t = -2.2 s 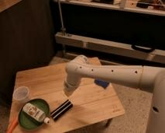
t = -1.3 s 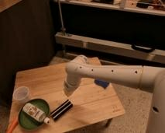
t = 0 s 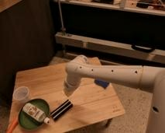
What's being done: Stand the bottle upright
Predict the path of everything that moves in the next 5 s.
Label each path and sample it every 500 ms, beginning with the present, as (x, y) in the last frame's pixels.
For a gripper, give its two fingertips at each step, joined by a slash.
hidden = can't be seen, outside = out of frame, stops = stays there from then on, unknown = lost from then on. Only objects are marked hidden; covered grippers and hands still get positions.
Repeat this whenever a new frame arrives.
robot's right gripper: (69, 94)/(67, 96) (67, 95)/(66, 96) (67, 97)/(65, 99) (66, 103)/(56, 117) (61, 106)/(49, 125) (55, 106)/(44, 124) (55, 107)/(44, 125) (54, 108)/(43, 127) (53, 109)/(42, 128) (51, 114)/(42, 129) (51, 114)/(43, 129)

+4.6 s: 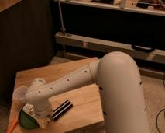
clear bottle with white label: (36, 113) (34, 113) (35, 111) (39, 109) (43, 107) (46, 95) (55, 88) (65, 86) (72, 85) (72, 84) hidden
robot's right gripper: (51, 114)/(42, 129) (52, 114)/(44, 127) (52, 113)/(47, 122) (53, 112)/(48, 120) (55, 106)/(49, 115) (58, 92)/(52, 101) (62, 83)/(56, 91) (73, 82)/(68, 89) (79, 78)/(74, 85) (80, 75)/(73, 85) (80, 74)/(71, 89)

